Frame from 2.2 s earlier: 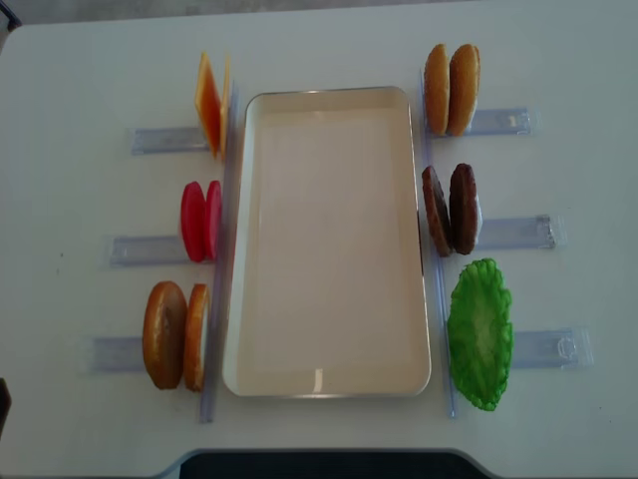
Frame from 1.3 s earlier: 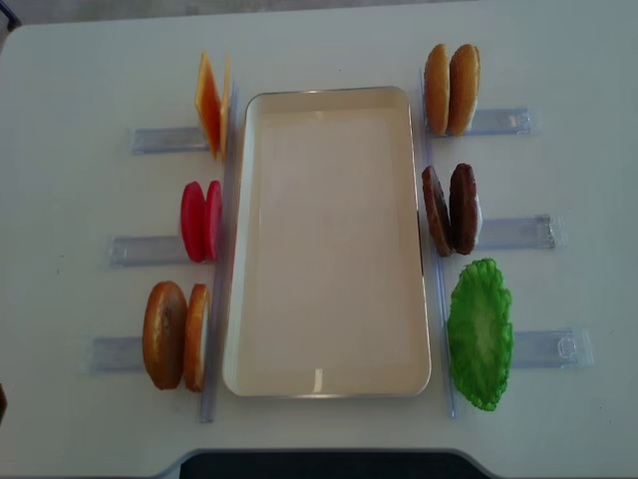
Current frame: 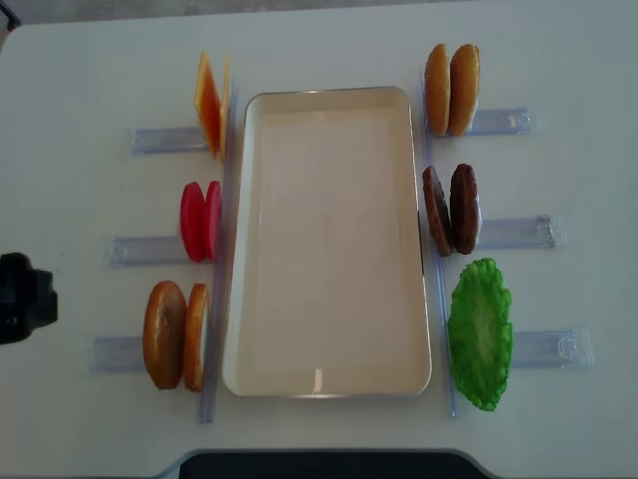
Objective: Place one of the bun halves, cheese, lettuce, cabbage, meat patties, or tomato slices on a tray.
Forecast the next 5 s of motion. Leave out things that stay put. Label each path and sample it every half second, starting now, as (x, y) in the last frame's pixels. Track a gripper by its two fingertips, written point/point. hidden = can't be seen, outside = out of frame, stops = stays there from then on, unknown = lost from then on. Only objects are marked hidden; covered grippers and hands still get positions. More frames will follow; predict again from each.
black robot gripper: (53, 312)/(32, 317) (80, 273)/(57, 278) (91, 270)/(67, 275) (163, 284)/(139, 288) (195, 298)/(170, 300) (203, 307)/(177, 309) (213, 321)/(185, 321) (219, 327)/(187, 326) (224, 332)/(186, 329) (218, 333)/(187, 330) (203, 335)/(184, 332)

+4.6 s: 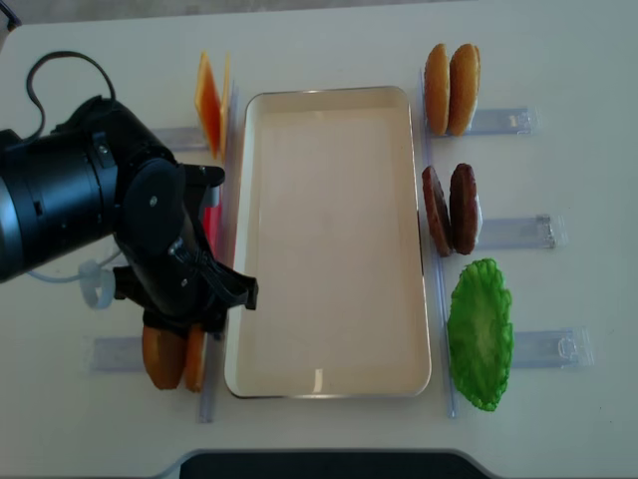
flat bun half with white cut face: (197, 337) (192, 340) (190, 344) (186, 339) (162, 328) (170, 308) (178, 288) (183, 276) (207, 260) (276, 213) (355, 213)
black robot gripper: (216, 333)/(187, 330) (200, 335)/(183, 332) (197, 340)/(179, 337) (189, 335)/(173, 332) (158, 323)/(145, 323) (167, 305)/(152, 307) (176, 287)/(160, 291) (182, 276)/(165, 281) (205, 259)/(188, 265) (270, 210)/(257, 218) (347, 209)/(335, 217)

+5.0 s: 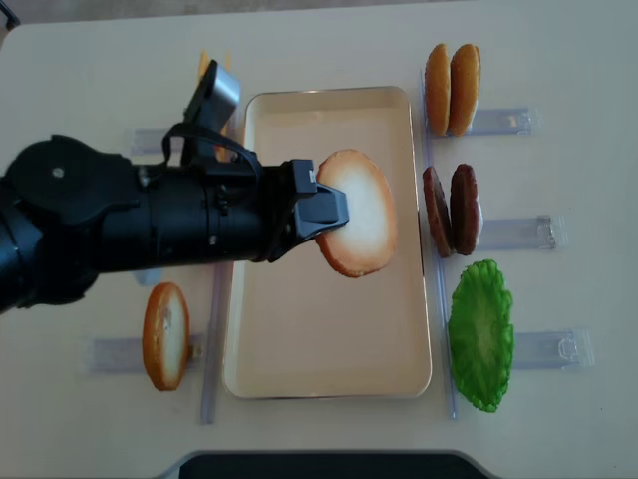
flat bun half with white cut face: (355, 213) (370, 201) (352, 239) (352, 277) (352, 276) (347, 271) (343, 265) (343, 265) (344, 267) (342, 282) (339, 300)
black robot gripper: (347, 209)/(335, 217) (362, 198)/(350, 207) (345, 236)/(335, 244) (348, 273)/(337, 278) (349, 273)/(338, 277) (344, 269)/(334, 273) (340, 264)/(330, 268) (339, 264)/(329, 268) (339, 266)/(330, 271) (334, 283)/(326, 287) (330, 303)/(322, 305)

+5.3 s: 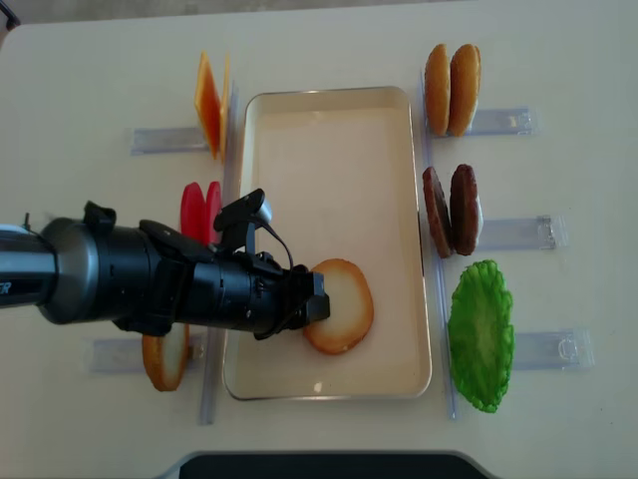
black robot gripper: (329, 307)/(321, 309) (321, 306)/(307, 310) (245, 320)/(226, 326) (170, 334)/(146, 342) (143, 332)/(118, 342) (129, 321)/(105, 333) (78, 299)/(55, 305) (50, 297)/(27, 302) outside outside outside

